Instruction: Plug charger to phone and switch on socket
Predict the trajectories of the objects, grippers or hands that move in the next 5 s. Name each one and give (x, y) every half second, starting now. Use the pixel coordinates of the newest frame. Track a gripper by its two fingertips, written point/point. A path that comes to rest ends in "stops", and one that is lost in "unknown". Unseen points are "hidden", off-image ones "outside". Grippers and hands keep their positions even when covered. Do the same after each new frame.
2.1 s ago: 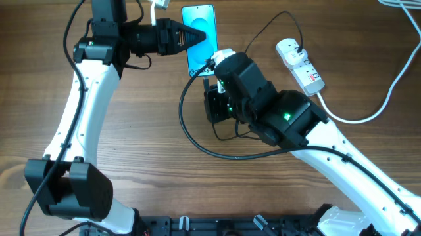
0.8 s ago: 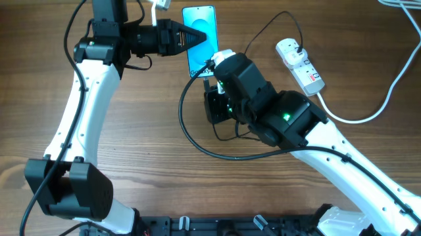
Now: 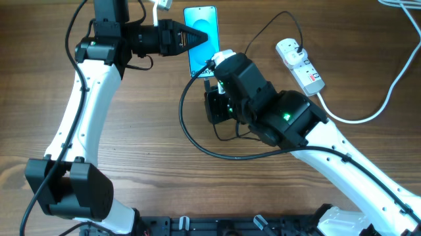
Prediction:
blue-screen smartphone: (202, 42) (202, 41) (201, 40) (200, 40) (200, 40) (201, 40) (203, 42) (205, 44) (208, 61) (216, 75) (216, 80)
black charger cable: (249, 84) (249, 84) (248, 83) (248, 83) (248, 83) (248, 83) (249, 84) (249, 85) (250, 90) (252, 94) (254, 96)
robot's left gripper: (205, 38)/(205, 38) (205, 38)/(205, 38) (205, 37)/(205, 37) (205, 37)/(205, 37) (204, 37)/(205, 36) (204, 36)/(204, 36) (204, 35)/(204, 35) (209, 41)/(210, 41) (209, 56)/(209, 56) (220, 74)/(220, 74) (219, 81)/(219, 81)
robot's right gripper: (209, 94)/(209, 94) (210, 92)/(210, 92) (208, 90)/(208, 90) (207, 89)/(207, 89) (207, 88)/(207, 88) (206, 88)/(207, 88) (206, 86)/(207, 86) (199, 88)/(222, 80) (234, 90)/(271, 85) (280, 79)/(318, 85) (285, 78)/(323, 85)

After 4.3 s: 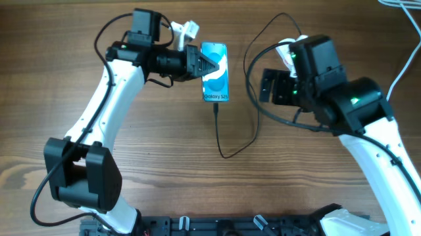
blue-screen smartphone: (215, 72) (216, 78) (217, 83) (218, 89) (216, 90) (213, 93) (212, 98) (210, 98) (210, 96) (209, 98) (216, 98)
black charger cable: (252, 94) (253, 95) (254, 96) (255, 98) (256, 98) (257, 98) (257, 100) (257, 100) (257, 98) stops
robot's left gripper: (217, 69)/(217, 69) (219, 77)/(219, 77) (219, 82)/(219, 82) (220, 86)/(220, 86) (219, 88)/(219, 88) (215, 91)/(215, 91) (214, 96)/(214, 96) (212, 96)/(212, 96) (212, 93)/(213, 93) (208, 96)/(212, 95) (200, 98)/(211, 95)
robot's right gripper: (266, 82)/(304, 86) (283, 78)/(321, 85) (282, 79)/(320, 85) (284, 78)/(321, 85) (288, 77)/(326, 85) (288, 83)/(326, 90) (288, 82)/(326, 90) (287, 82)/(325, 90) (284, 82)/(322, 90) stops

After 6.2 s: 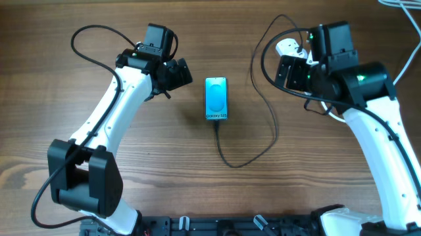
robot's right gripper: (280, 70)/(317, 76) (304, 43)/(342, 50) (325, 38)/(360, 44) (337, 18)/(373, 24) (322, 43)/(354, 46) (310, 56)/(339, 58) (309, 58)/(338, 60) (309, 60)/(338, 62) stops

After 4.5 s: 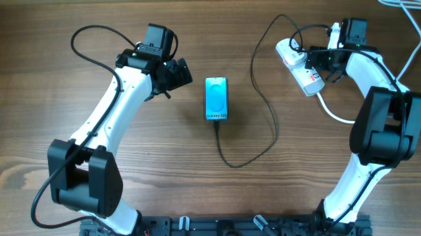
robot's right gripper: (308, 60)/(336, 63) (307, 61)/(335, 64) (307, 63)/(334, 67) (335, 34)/(371, 41) (343, 84)/(383, 94) (338, 96)/(376, 107) (325, 94)/(359, 106) (333, 93)/(369, 105) (340, 92)/(381, 102) (353, 104)/(401, 110) (324, 118)/(368, 115)

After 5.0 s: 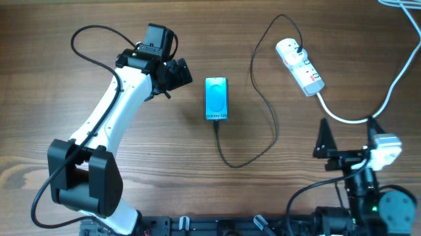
robot's left gripper: (155, 90)/(185, 78) (155, 90)/(185, 78) (155, 90)/(185, 78) (155, 90)/(185, 78) (155, 90)/(185, 78) (155, 90)/(185, 78) (155, 90)/(185, 78) (145, 95)/(175, 84) (131, 109)/(163, 95) (109, 149)/(143, 134) (116, 117)/(151, 115)
robot's right gripper: (324, 118)/(368, 115) (305, 119)/(344, 112) (305, 119)/(342, 116) (307, 120)/(343, 119) stops

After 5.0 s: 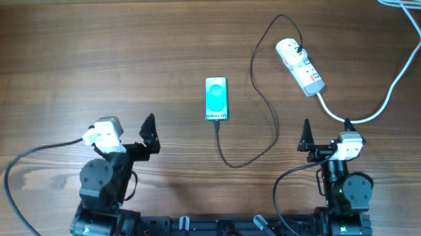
robot's left gripper: (116, 117)/(151, 115) (108, 117)/(145, 119) (109, 116)/(146, 120) (116, 124)/(150, 126) (112, 125)/(147, 125) (98, 128)/(135, 123) stops

